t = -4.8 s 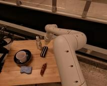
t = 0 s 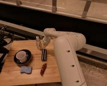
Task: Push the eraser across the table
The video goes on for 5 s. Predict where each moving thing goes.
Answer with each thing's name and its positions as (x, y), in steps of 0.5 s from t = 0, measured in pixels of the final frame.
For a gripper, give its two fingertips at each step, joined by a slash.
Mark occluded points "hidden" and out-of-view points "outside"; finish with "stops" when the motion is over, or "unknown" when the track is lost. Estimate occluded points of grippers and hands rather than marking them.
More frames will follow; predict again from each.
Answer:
black and white striped eraser: (44, 55) (44, 55) (44, 56) (44, 56) (45, 57) (45, 57) (45, 58) (46, 58) (46, 59) (46, 59) (47, 60)
robot's right gripper: (43, 48)/(43, 48) (43, 47)/(43, 47) (44, 49)/(45, 49) (43, 50)/(43, 50) (41, 52)/(42, 51) (40, 53)/(40, 53) (39, 53)/(40, 53) (43, 52)/(44, 52) (43, 52)/(44, 52) (44, 53)/(44, 53) (43, 54)/(44, 54)

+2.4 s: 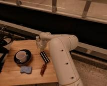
black and white striped eraser: (45, 57) (45, 58) (46, 58) (46, 59) (46, 59) (47, 60) (47, 60) (47, 61) (47, 62) (48, 62) (48, 63)
robot's right gripper: (40, 53)/(40, 53) (39, 53)/(40, 53) (43, 52)/(43, 52) (44, 52)/(45, 52) (44, 53)/(44, 53) (43, 54)/(44, 54) (43, 54)/(44, 54) (43, 55)/(44, 55) (43, 56)/(44, 56) (43, 56)/(44, 56) (44, 57)/(44, 57)

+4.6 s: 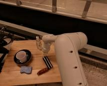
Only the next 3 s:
black and white striped eraser: (48, 62) (48, 63) (48, 64) (49, 64) (49, 65) (49, 66) (49, 66)
robot's right gripper: (43, 56)/(44, 56) (44, 57)/(44, 57) (44, 57)/(44, 57) (44, 58)/(44, 58) (44, 59)/(44, 59) (44, 60)/(44, 59) (44, 60)/(44, 60)

